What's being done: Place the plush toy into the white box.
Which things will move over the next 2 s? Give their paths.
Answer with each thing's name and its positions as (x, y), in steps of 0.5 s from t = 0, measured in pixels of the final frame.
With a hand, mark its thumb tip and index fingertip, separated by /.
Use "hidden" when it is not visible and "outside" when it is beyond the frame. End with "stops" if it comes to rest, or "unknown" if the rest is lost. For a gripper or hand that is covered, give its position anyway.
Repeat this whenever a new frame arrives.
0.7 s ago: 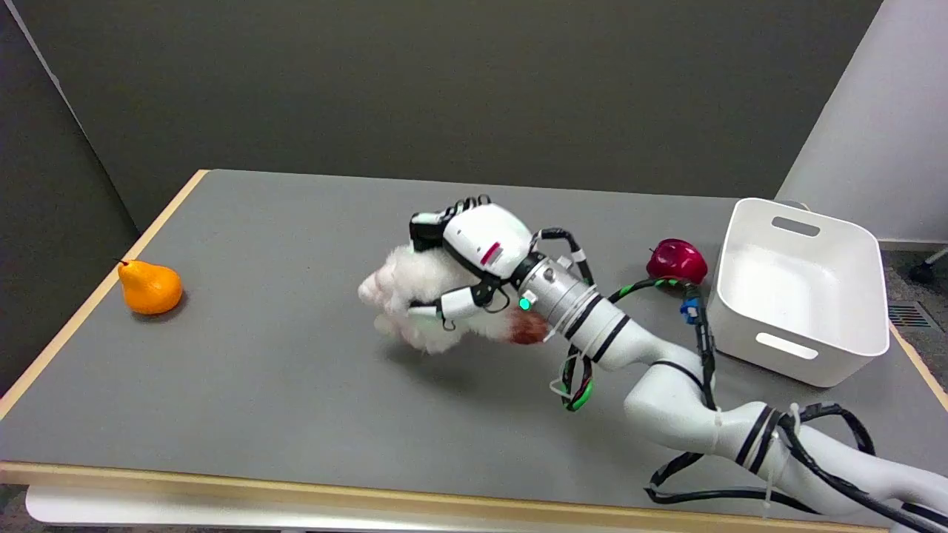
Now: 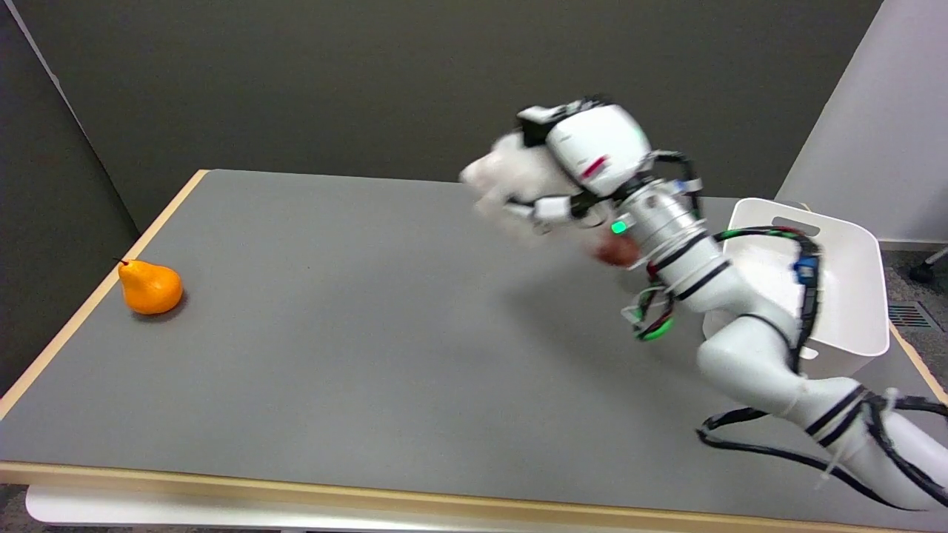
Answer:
white fluffy plush toy: (545, 195) (707, 200) (784, 219) (799, 254) (788, 299)
white five-fingered robot hand: (508, 206)/(529, 142) (663, 194)/(701, 140) (728, 201)/(763, 153) (730, 215)/(752, 164) (715, 209)/(751, 132)

